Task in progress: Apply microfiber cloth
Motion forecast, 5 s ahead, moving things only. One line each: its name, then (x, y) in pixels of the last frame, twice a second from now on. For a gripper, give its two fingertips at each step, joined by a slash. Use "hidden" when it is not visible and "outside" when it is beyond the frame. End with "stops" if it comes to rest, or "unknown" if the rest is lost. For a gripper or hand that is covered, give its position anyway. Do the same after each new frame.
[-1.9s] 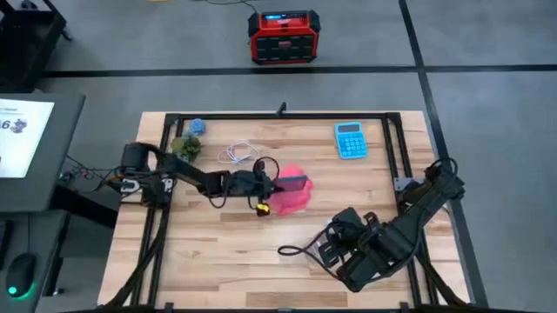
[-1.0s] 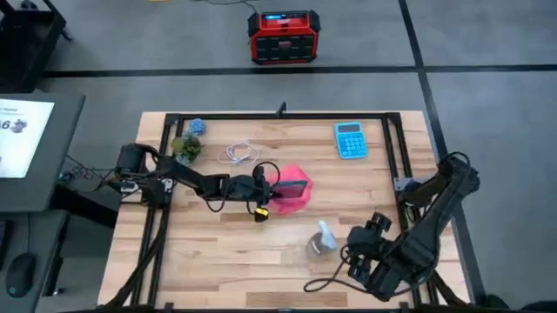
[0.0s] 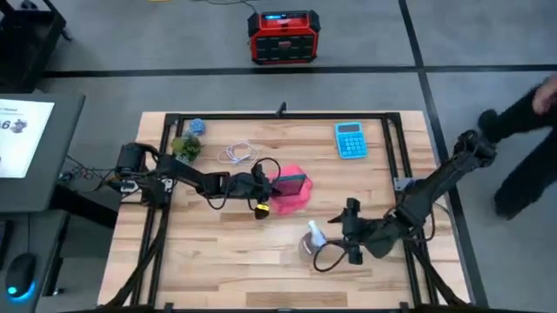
small tablet with blue edge: (288, 185) (288, 183) (288, 183) (288, 183) (288, 183) (288, 183) (287, 182) (283, 170) (279, 166) stops
clear spray bottle: (312, 241) (313, 239) (312, 236) (312, 235) (307, 236) (305, 234) (304, 230) stops
left gripper: (282, 192)/(281, 188) (281, 190)/(280, 185) (281, 190)/(280, 186) (281, 190)/(280, 186) (281, 190)/(280, 186) (281, 190)/(280, 186) (281, 189)/(280, 185) (280, 180)/(278, 176) stops
right gripper: (327, 222)/(326, 243) (319, 230)/(325, 251) (319, 222)/(324, 242) (317, 218)/(323, 239) (311, 218)/(315, 244) (306, 219)/(307, 249) (304, 208)/(306, 238) (301, 203)/(302, 233) (299, 204)/(300, 232) stops

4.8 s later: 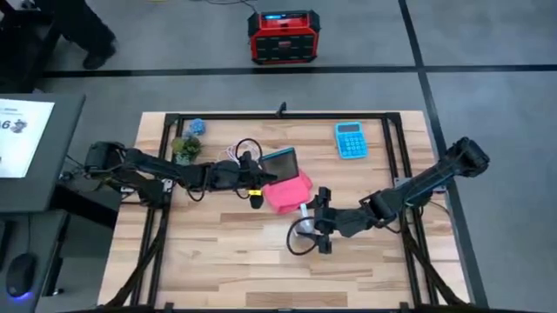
small tablet with blue edge: (279, 166) (280, 168) (280, 169) (280, 170) (279, 173) (279, 175) (278, 176) (278, 177) (280, 178) stops
clear spray bottle: (304, 225) (304, 226) (305, 228) (305, 229) (311, 221) (317, 214) (318, 210) (328, 203) (339, 199) (344, 200) (350, 201)
right gripper: (300, 206)/(298, 233) (301, 210)/(300, 234) (303, 215)/(301, 235) (304, 219)/(303, 237) (316, 208)/(312, 226) (327, 196)/(321, 215) (326, 196)/(318, 213) (334, 190)/(325, 203) (344, 183)/(335, 194) (350, 179)/(343, 190) (356, 175)/(351, 187)

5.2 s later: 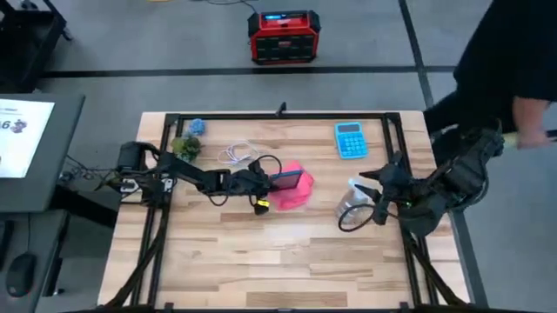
small tablet with blue edge: (284, 181) (283, 179) (282, 178) (282, 177) (280, 174) (272, 168) (265, 164) (262, 166) (261, 167) (263, 167) (266, 170)
pink microfiber cloth: (289, 186) (287, 185) (285, 185) (284, 184) (282, 183) stops
left gripper: (278, 187)/(277, 183) (277, 186)/(276, 182) (276, 186)/(275, 181) (276, 185)/(275, 181) (273, 183)/(272, 178) (265, 176)/(263, 172) (259, 173)/(257, 168) (256, 176)/(255, 171) (256, 177)/(255, 173) (259, 176)/(257, 172) (261, 178)/(259, 173)
right gripper: (359, 174)/(354, 185) (326, 180)/(324, 191) (294, 185)/(293, 196) (274, 188)/(274, 199) (277, 191)/(277, 202) (278, 197)/(278, 207) (272, 199)/(271, 207) (268, 199)/(267, 206) (260, 187)/(260, 191) stops

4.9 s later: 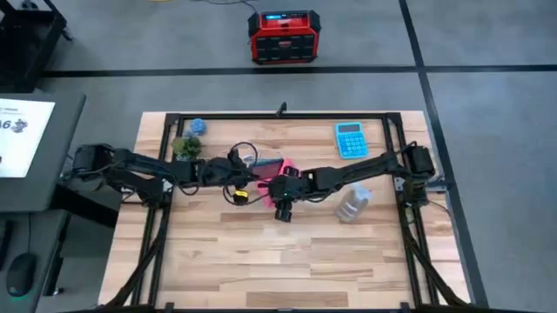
small tablet with blue edge: (265, 170) (269, 173) (271, 173) (272, 173) (270, 171) (262, 163) (253, 156) (248, 156) (248, 160) (251, 157) (252, 156)
pink microfiber cloth: (278, 183) (279, 182) (280, 183) (279, 183) (279, 183) (279, 183) (276, 182) (274, 181) (280, 180) (270, 173) (266, 179)
left gripper: (260, 177)/(259, 173) (265, 180)/(263, 175) (267, 180)/(265, 176) (268, 180)/(266, 176) (266, 179)/(264, 174) (259, 173)/(258, 169) (252, 168)/(250, 164) (247, 169)/(245, 165) (246, 173)/(245, 170) stops
right gripper: (258, 183)/(258, 187) (263, 186)/(262, 191) (265, 188)/(264, 192) (265, 192)/(264, 197) (265, 189)/(263, 193) (265, 181)/(263, 184) (265, 176)/(263, 179) (267, 177)/(265, 180) (282, 177)/(279, 179) (267, 174)/(265, 177) (261, 178)/(258, 181)

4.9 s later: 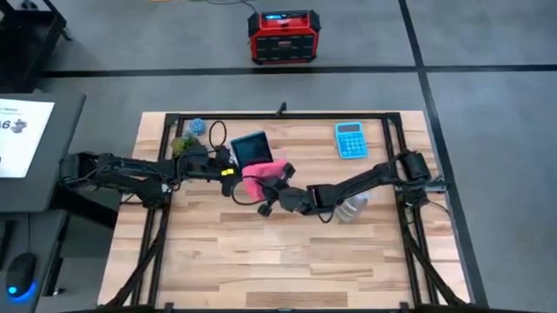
pink microfiber cloth: (265, 179) (271, 176) (271, 179) (270, 175) (271, 165) (268, 159) (267, 166) (267, 158) (258, 160) (254, 172) (257, 161)
right gripper: (260, 178)/(258, 181) (266, 177)/(264, 180) (265, 180)/(262, 183) (264, 175)/(261, 178) (265, 165)/(262, 168) (261, 160)/(259, 162) (262, 169)/(260, 171) (261, 157)/(258, 160) (254, 158)/(252, 161) (249, 171)/(248, 174) (252, 157)/(250, 160)

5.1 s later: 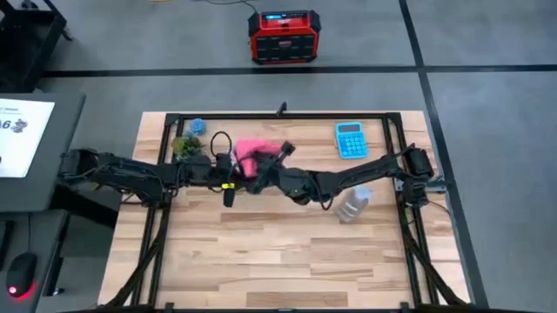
pink microfiber cloth: (258, 158) (257, 178) (254, 178) (253, 178) (254, 174) (256, 171) (259, 169) (260, 172) (262, 176) (269, 167) (265, 183)
right gripper: (252, 154)/(250, 157) (252, 179)/(250, 183) (250, 179)/(248, 182) (248, 178)/(246, 181) (249, 174)/(247, 178) (252, 171)/(250, 175) (256, 169)/(253, 172) (256, 170)/(254, 173) (256, 176)/(254, 179) (264, 163)/(261, 166) (260, 183)/(258, 186)

